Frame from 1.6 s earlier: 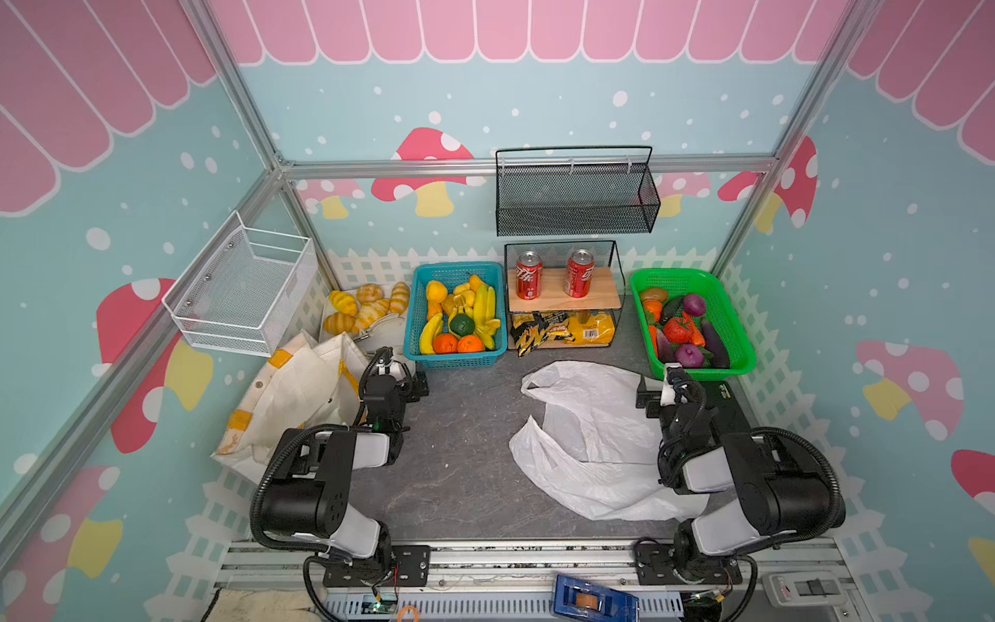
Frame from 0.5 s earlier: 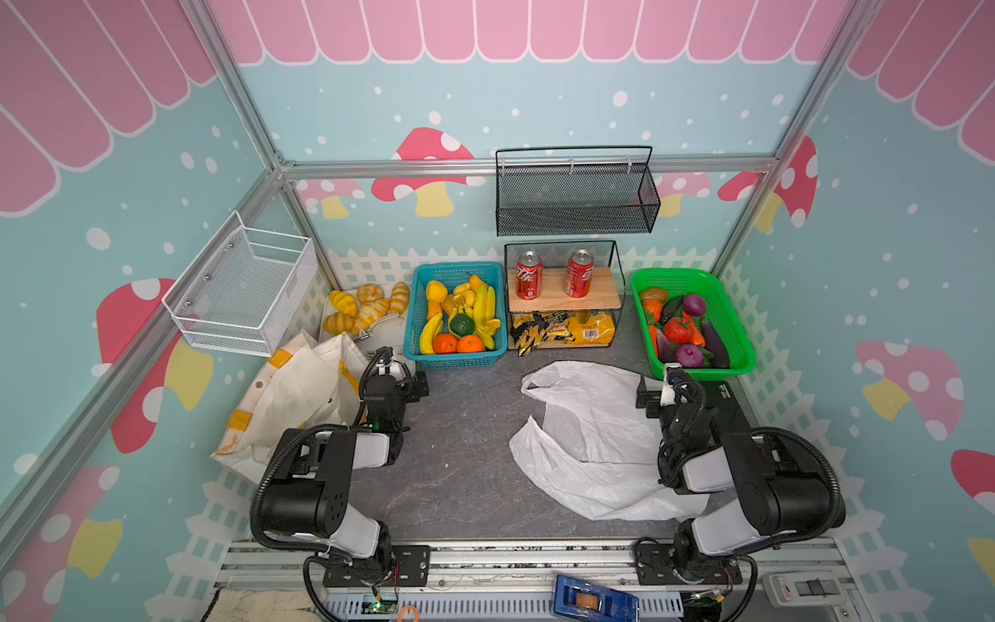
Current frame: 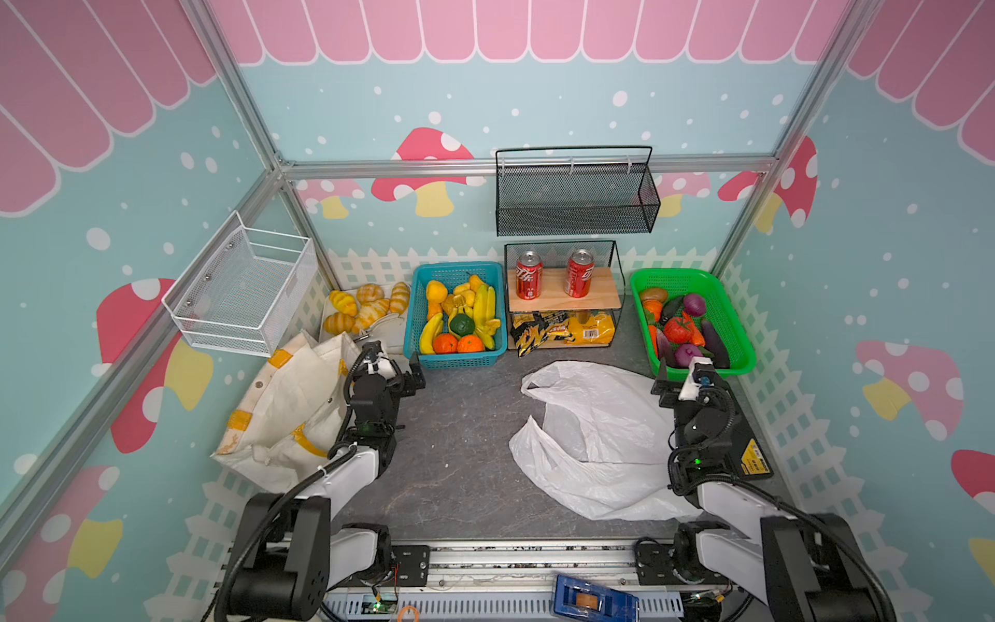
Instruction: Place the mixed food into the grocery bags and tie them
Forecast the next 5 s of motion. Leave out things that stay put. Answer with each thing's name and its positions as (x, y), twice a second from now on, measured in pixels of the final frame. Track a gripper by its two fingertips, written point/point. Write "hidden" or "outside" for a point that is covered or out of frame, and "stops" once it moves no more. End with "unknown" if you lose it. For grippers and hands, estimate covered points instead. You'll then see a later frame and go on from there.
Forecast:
canvas tote bag with yellow handles: (295, 412) (298, 416) (300, 419) (300, 420) (308, 420) (363, 425) (413, 425) (441, 418) (446, 417) (456, 417) (471, 416)
robot's left gripper: (376, 360)/(416, 354) (481, 377)/(510, 378) (418, 354)/(457, 354) (311, 389)/(352, 383) (345, 387)/(350, 387) (396, 397)/(397, 397) (485, 389)/(500, 388) (391, 357)/(427, 350) (413, 377)/(428, 374) (424, 381)/(426, 381) (443, 391)/(444, 390)
robot's right gripper: (663, 360)/(705, 364) (590, 372)/(621, 365) (559, 383)/(586, 371) (556, 385)/(583, 370) (557, 389)/(583, 374) (560, 375)/(590, 361) (563, 361)/(594, 349) (553, 363)/(580, 349) (505, 376)/(523, 363) (495, 359)/(505, 355) (516, 341)/(520, 339)

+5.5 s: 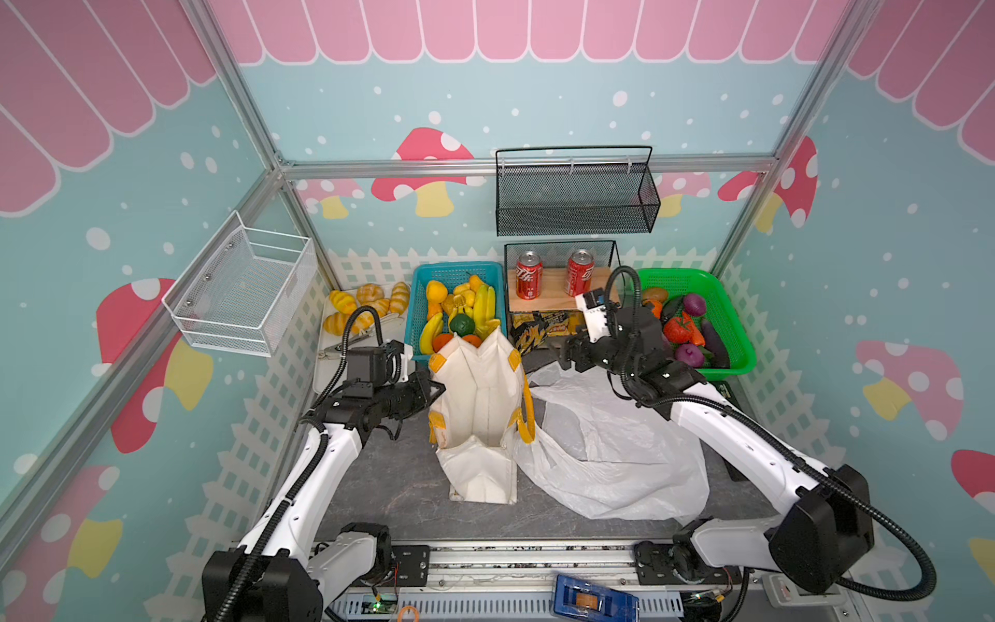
black and yellow snack bag: (541, 330) (541, 330) (541, 330) (544, 331) (560, 338) (560, 354) (510, 372) (487, 395) (475, 396) stops
robot's right gripper: (545, 341)/(573, 329) (540, 347)/(560, 353) (536, 333)/(549, 341) (540, 332)/(541, 333) (563, 343)/(564, 343) (574, 329)/(574, 329) (503, 376)/(503, 375) (479, 393)/(479, 392) (462, 395)/(466, 390) (510, 358)/(524, 342) (573, 353)/(598, 357)

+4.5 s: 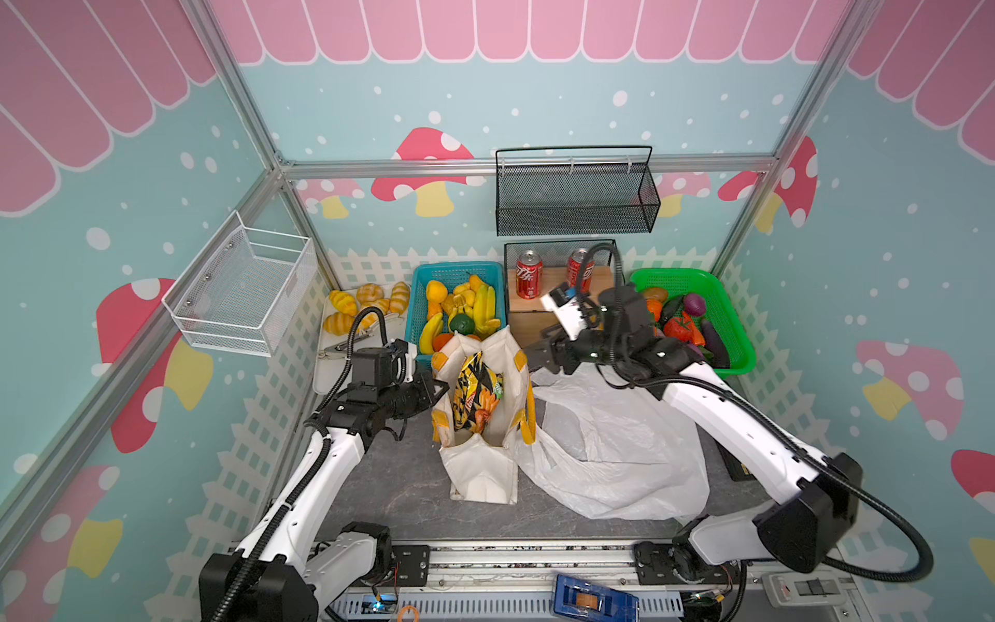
orange-yellow snack bag: hidden hidden (589, 327) (590, 326) (585, 330) (582, 344) (583, 348) (584, 345) (585, 344) (587, 341) (591, 337)
robot's right gripper: (523, 351)/(538, 336) (573, 351)/(598, 356) (562, 334)/(585, 344) (566, 334)/(574, 338) (572, 340)/(573, 340) (585, 338)/(586, 338) (589, 353)/(618, 360) (593, 342)/(612, 348) (606, 352)/(607, 352) (567, 355)/(593, 342) (589, 342)/(592, 340)

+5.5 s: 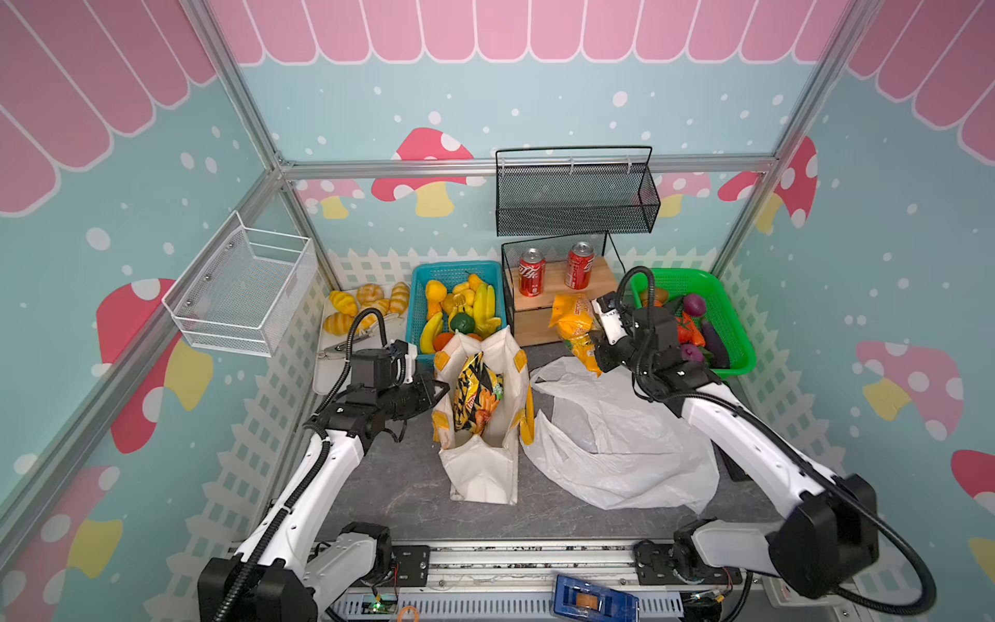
canvas tote bag with yellow handles: (480, 414) (481, 414) (484, 413) (490, 412) (485, 412) (461, 415) (433, 422) stops
white plastic bag: (620, 435) (620, 435) (620, 435) (620, 435) (620, 435) (620, 435) (620, 435) (620, 435) (620, 436) (605, 421) (588, 406)
black and yellow snack bag: (476, 395) (476, 396) (476, 397) (476, 395) (472, 396) (450, 398) (422, 402) stops
orange-yellow snack bag: (578, 331) (497, 367) (498, 386) (490, 395) (488, 401) (468, 415) (442, 421) stops
robot's left gripper: (446, 388)/(447, 387) (446, 388)/(447, 387) (447, 388)/(448, 387) (448, 386)/(448, 385) (448, 386)/(449, 386) (423, 369)/(424, 369) (391, 378)/(400, 376) (388, 345)/(420, 336) (424, 344)/(451, 339) (444, 348)/(471, 347) (528, 352)/(557, 370)
robot's right gripper: (591, 333)/(593, 332) (508, 366)/(510, 364) (507, 383)/(511, 383) (512, 358)/(537, 349) (532, 377)/(539, 375) (501, 384)/(502, 383) (468, 397)/(477, 389) (536, 356)/(562, 339) (534, 394)/(547, 380) (549, 368)/(550, 367) (596, 324)/(596, 324)

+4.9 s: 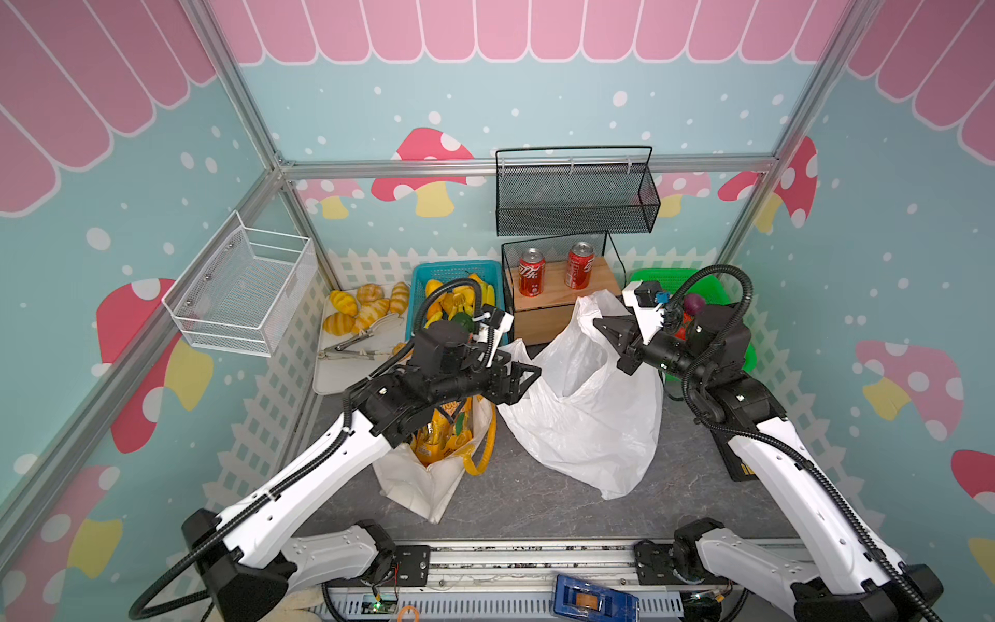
white plastic bag: (589, 401) (583, 418) (581, 423) (588, 417) (598, 412) (580, 399) (573, 394) (579, 387) (584, 381) (588, 372) (576, 356)
robot's left gripper: (511, 357)/(539, 371) (532, 325)/(564, 354) (530, 334)/(551, 366) (554, 352)/(565, 373) (569, 363)/(570, 363) (562, 362)/(563, 362) (564, 364)/(565, 364) (524, 360)/(524, 360) (520, 364)/(525, 365) (527, 361)/(540, 360) (514, 346)/(514, 346)
robot's right gripper: (594, 321)/(595, 320) (594, 331)/(595, 330) (594, 333)/(595, 333) (597, 326)/(597, 326) (612, 315)/(630, 306) (591, 396)/(619, 386) (579, 384)/(591, 380) (625, 356)/(626, 356) (602, 359)/(603, 358) (608, 355)/(608, 355) (636, 328)/(637, 328)

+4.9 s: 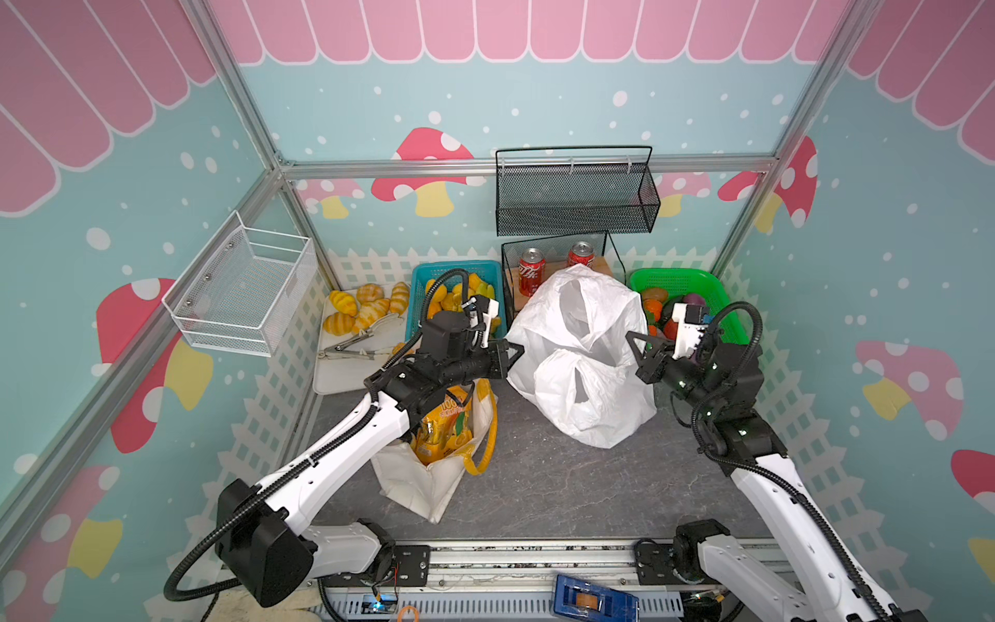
white plastic bag: (580, 356) (554, 356) (543, 390) (552, 395) (554, 393) (553, 388) (552, 383) (553, 375) (554, 367) (554, 365) (546, 367)
robot's left gripper: (522, 350)/(523, 350) (494, 342)/(494, 342) (515, 341)/(515, 342) (535, 363)/(536, 364) (538, 366)/(539, 366) (540, 366)/(541, 366) (534, 357)/(535, 357) (534, 355)/(535, 355) (535, 347)/(536, 348) (529, 326)/(530, 327) (519, 338)/(520, 339)
robot's right gripper: (628, 334)/(629, 334) (614, 353)/(615, 353) (562, 401)/(567, 397) (586, 397)/(610, 381) (601, 343)/(616, 334) (602, 330)/(620, 323) (599, 360)/(619, 339) (594, 379)/(604, 348) (583, 375)/(583, 370) (574, 430)/(571, 414) (605, 364)/(623, 337)

